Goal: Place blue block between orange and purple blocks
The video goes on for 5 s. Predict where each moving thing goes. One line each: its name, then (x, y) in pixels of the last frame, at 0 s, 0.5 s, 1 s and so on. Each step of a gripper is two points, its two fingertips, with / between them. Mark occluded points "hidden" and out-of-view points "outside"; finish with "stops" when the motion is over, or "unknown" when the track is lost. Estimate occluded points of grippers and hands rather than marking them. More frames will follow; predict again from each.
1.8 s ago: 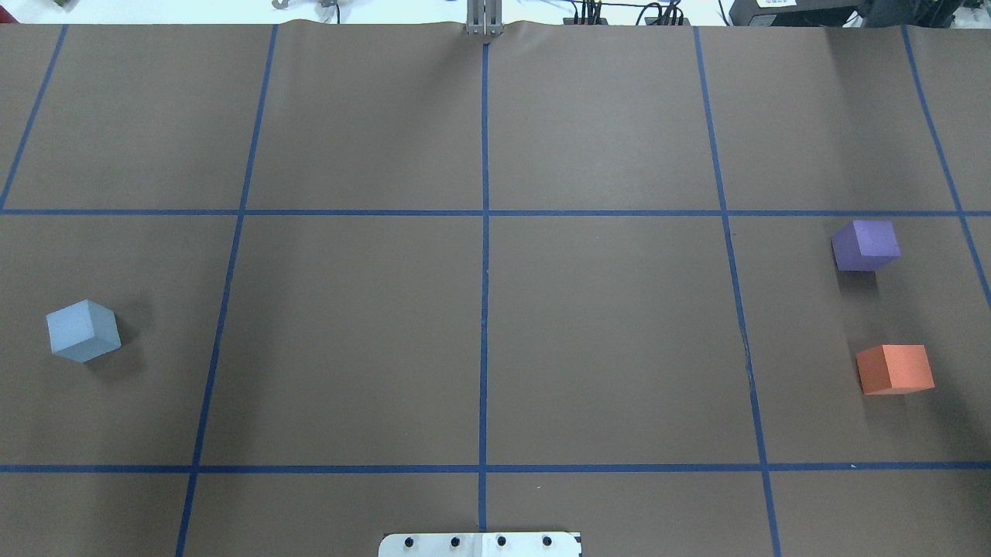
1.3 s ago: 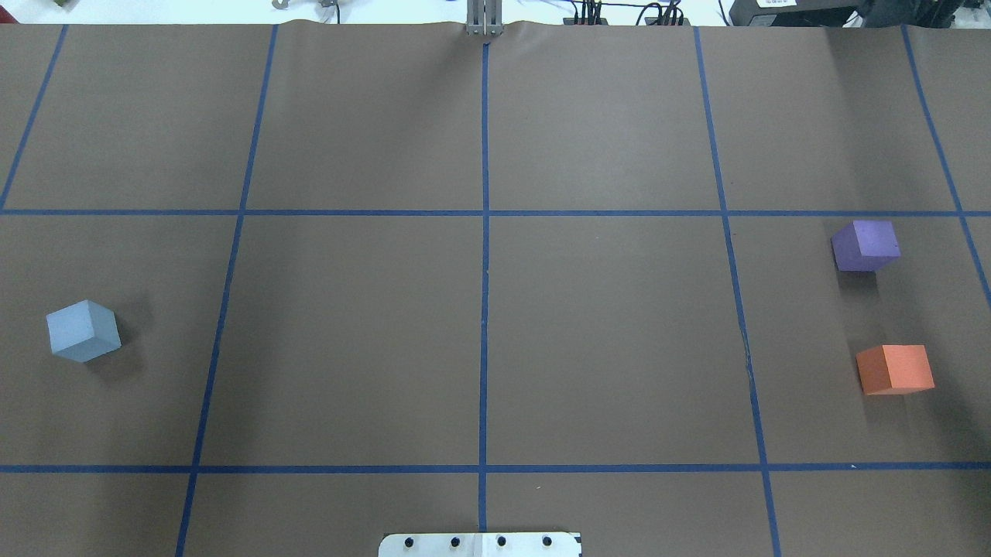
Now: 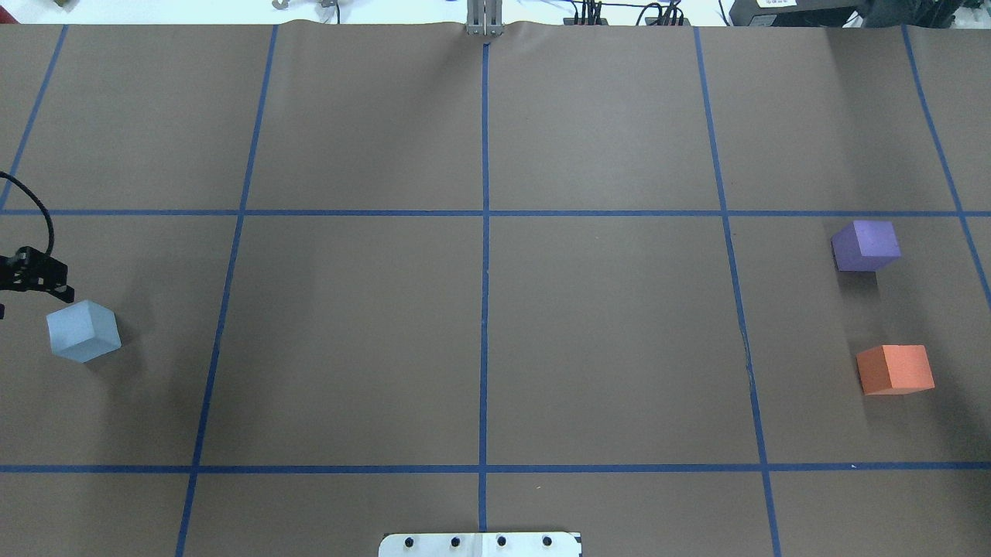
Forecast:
light blue block: (84, 331) (84, 331) (84, 331) (97, 327) (164, 308) (283, 298) (451, 298) (577, 302) (594, 319) (605, 331) (605, 331)
robot's left gripper: outside/(64, 298) (42, 324)/(104, 307) (52, 333)/(114, 318) (56, 341)/(113, 329) (111, 336)/(148, 323) (276, 305)/(311, 294) (453, 297)/(487, 292) (568, 315)/(603, 315) (583, 335)/(618, 338) (574, 325)/(632, 330) (516, 292)/(583, 295)
robot's right gripper: outside outside outside outside outside outside (978, 245)/outside (956, 254)/outside (942, 262)/(988, 257) (922, 247)/(967, 240) (806, 200)/(857, 204)

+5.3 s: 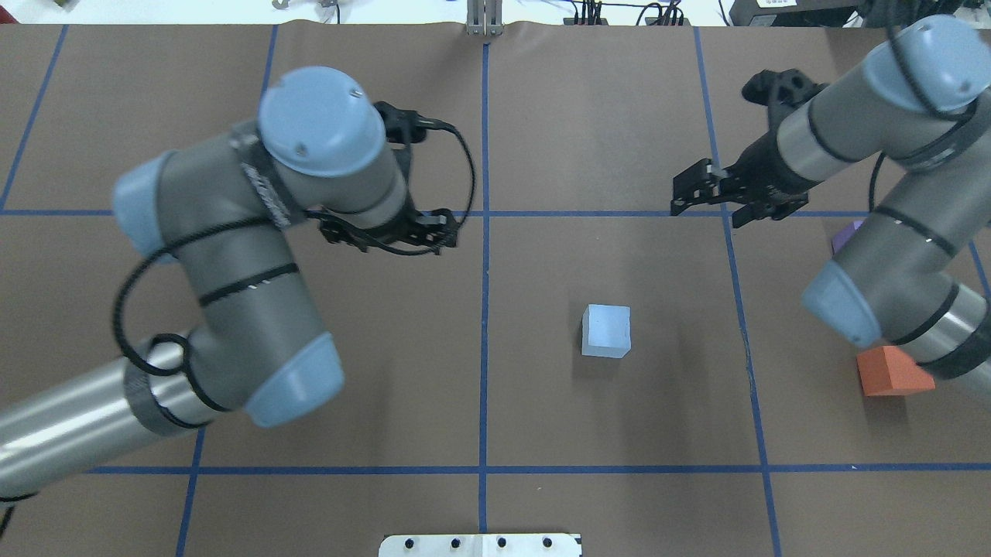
light blue block: (605, 331) (605, 331) (605, 331) (605, 331) (606, 328) (651, 300) (743, 258) (888, 286) (903, 300) (894, 299) (885, 300)
robot's left gripper: (371, 245)/(437, 248) (223, 200)/(287, 208) (214, 203)/(277, 211) (215, 205)/(278, 213) (215, 206)/(278, 214) (216, 206)/(279, 214) (219, 206)/(283, 211) (225, 203)/(291, 205) stops
robot's right gripper: (676, 209)/(733, 220) (579, 276)/(636, 289) (579, 298)/(635, 309) (580, 314)/(635, 323) (576, 339)/(629, 345) (595, 308)/(630, 314) (716, 264)/(752, 272) (855, 295)/(892, 301) (874, 313)/(910, 319) (867, 309)/(902, 315) (857, 311)/(891, 317)

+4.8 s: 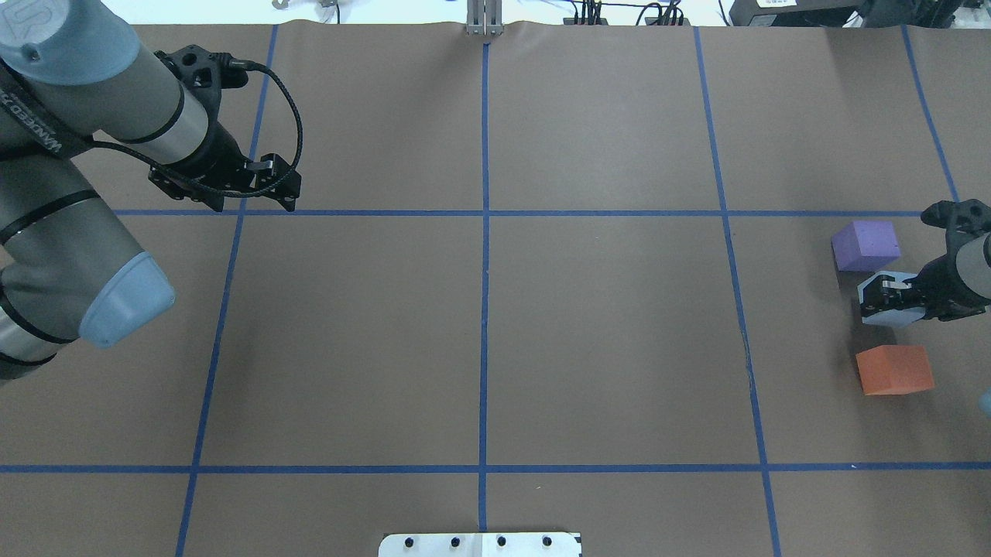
robot's left gripper: (224, 205)/(290, 205) (224, 205)/(290, 205) (224, 205)/(290, 205) (224, 205)/(290, 205) (225, 205)/(291, 205) (225, 204)/(291, 204) (226, 204)/(292, 204) (227, 203)/(293, 203) (228, 203)/(294, 202) (164, 211)/(232, 215) outside/(60, 200)
robot's right gripper: (862, 309)/(897, 315) (852, 314)/(887, 319) (842, 309)/(876, 314) (843, 309)/(877, 314) (845, 311)/(879, 316) (846, 312)/(880, 317) (848, 312)/(883, 317) (842, 309)/(897, 317) (868, 294)/(925, 304) (955, 265)/outside outside

